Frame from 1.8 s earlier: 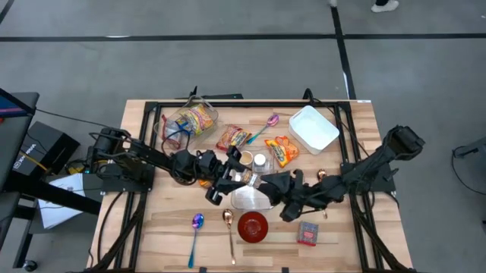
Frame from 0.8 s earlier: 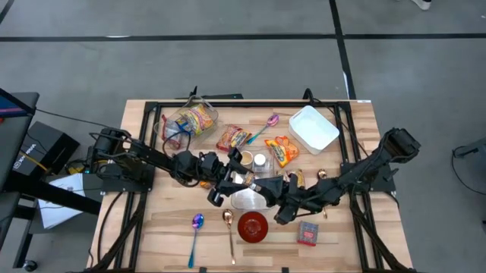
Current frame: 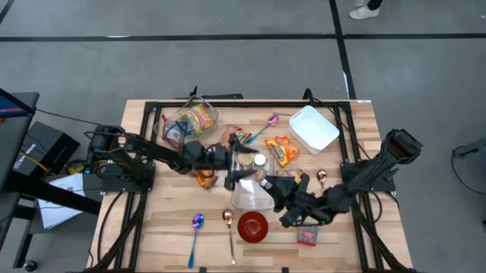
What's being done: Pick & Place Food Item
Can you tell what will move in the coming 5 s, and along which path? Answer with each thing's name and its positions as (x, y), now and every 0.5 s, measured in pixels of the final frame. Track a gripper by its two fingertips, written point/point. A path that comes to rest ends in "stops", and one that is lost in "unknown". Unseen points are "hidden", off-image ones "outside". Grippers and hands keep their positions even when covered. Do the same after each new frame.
robot's left gripper: (258, 154)/(257, 172) (229, 152)/(228, 171) (206, 149)/(206, 169) stops
robot's right gripper: (261, 182)/(264, 177) (261, 179)/(264, 171) (255, 176)/(255, 165) (257, 193)/(256, 183) (257, 191)/(256, 183) (255, 190)/(254, 181) (255, 189)/(254, 180) (255, 188)/(254, 178) (255, 189)/(254, 177) (256, 194)/(255, 182) (257, 193)/(256, 186)

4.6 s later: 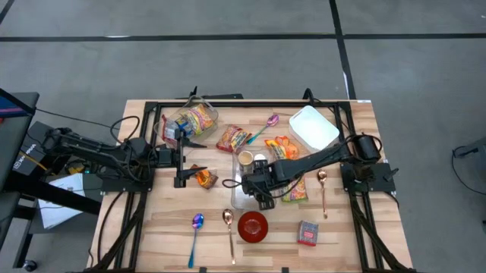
robot's left gripper: (207, 147)/(208, 167) (207, 147)/(208, 167) (207, 147)/(208, 167) (207, 147)/(208, 167) (207, 147)/(208, 167) (207, 147)/(208, 167) (208, 148)/(208, 167) (216, 166)/(212, 184) (213, 185)/(211, 201) (211, 182)/(210, 194) (210, 179)/(209, 189)
robot's right gripper: (258, 192)/(256, 180) (258, 195)/(257, 191) (258, 193)/(258, 193) (258, 194)/(258, 194) (256, 185)/(256, 185) (255, 183)/(255, 183) (255, 178)/(255, 178) (266, 188)/(266, 188) (281, 204)/(282, 192) stops

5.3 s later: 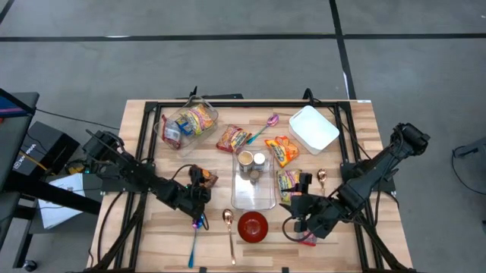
small orange and brown packet: (204, 177) (204, 177) (204, 177) (205, 177) (204, 185) (209, 186) (222, 190) (231, 184) (237, 184) (246, 181) (254, 177)
robot's left gripper: (209, 180)/(209, 189) (209, 182)/(209, 188) (209, 184)/(209, 186) (209, 187)/(209, 187) (211, 188)/(211, 188) (212, 188)/(212, 188) (221, 187)/(221, 187) (226, 181)/(226, 181) (233, 179)/(233, 179) (239, 169)/(239, 169) (250, 173)/(250, 173)
robot's right gripper: (280, 203)/(281, 191) (280, 203)/(281, 191) (280, 203)/(281, 191) (280, 203)/(281, 191) (280, 202)/(281, 190) (273, 197)/(274, 185) (260, 194)/(260, 182) (249, 186)/(249, 176) (247, 187)/(247, 173) (254, 188)/(254, 174) (253, 179)/(254, 166)

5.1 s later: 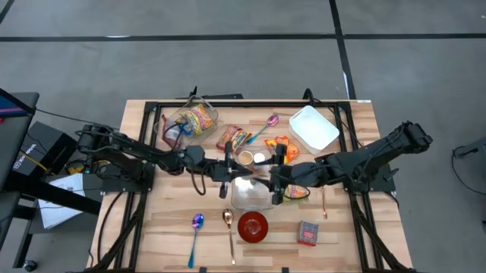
robot's left gripper: (252, 173)/(252, 173) (253, 173)/(253, 173) (253, 173)/(253, 173) (253, 174)/(252, 174) (241, 161)/(240, 174) (225, 156)/(225, 171) stops
robot's right gripper: (254, 178)/(255, 165) (255, 178)/(257, 165) (256, 178)/(257, 169) (258, 174)/(258, 174) (259, 176)/(259, 176) (261, 187)/(261, 187) (261, 177)/(261, 177) (265, 175)/(265, 175) (266, 170)/(266, 170) stops

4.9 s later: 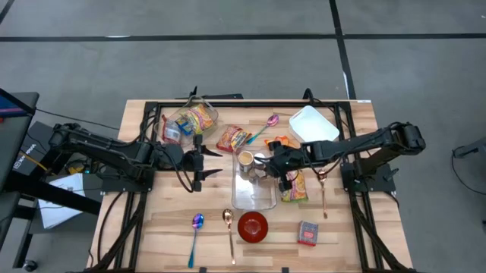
robot's left gripper: (223, 156)/(223, 169) (223, 156)/(223, 169) (223, 156)/(223, 169) (223, 156)/(223, 169) (223, 156)/(222, 169) (223, 156)/(223, 169) (225, 154)/(225, 166) (227, 146)/(228, 159) (226, 140)/(228, 153) stops
robot's right gripper: (264, 169)/(264, 169) (265, 167)/(265, 167) (265, 166)/(264, 161) (264, 164)/(264, 158) (277, 164)/(277, 157) (294, 166)/(295, 161) (311, 162)/(315, 159) (319, 171)/(325, 169) (323, 181)/(329, 178) (320, 183)/(331, 180) (321, 186)/(329, 184)

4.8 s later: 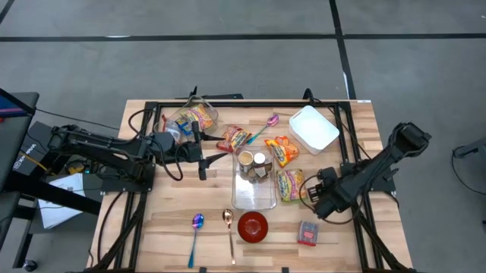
copper spoon: hidden hidden hidden (319, 190) (313, 187) (307, 182) (307, 174) (307, 161) (310, 144) (315, 127) (318, 115)
robot's left gripper: (226, 140)/(228, 153) (226, 140)/(228, 153) (226, 140)/(228, 153) (226, 140)/(228, 153) (226, 142)/(228, 155) (226, 145)/(227, 158) (225, 165)/(224, 178) (224, 168)/(223, 181) (225, 173)/(224, 186) (227, 178)/(227, 191) (227, 179)/(227, 191)
robot's right gripper: (322, 186)/(331, 184) (321, 187)/(328, 185) (323, 188)/(324, 188) (322, 189)/(322, 189) (310, 180)/(310, 180) (299, 172)/(299, 172) (299, 160)/(299, 160) (302, 146)/(302, 146) (306, 131)/(306, 131) (317, 112)/(317, 112) (322, 105)/(322, 105)

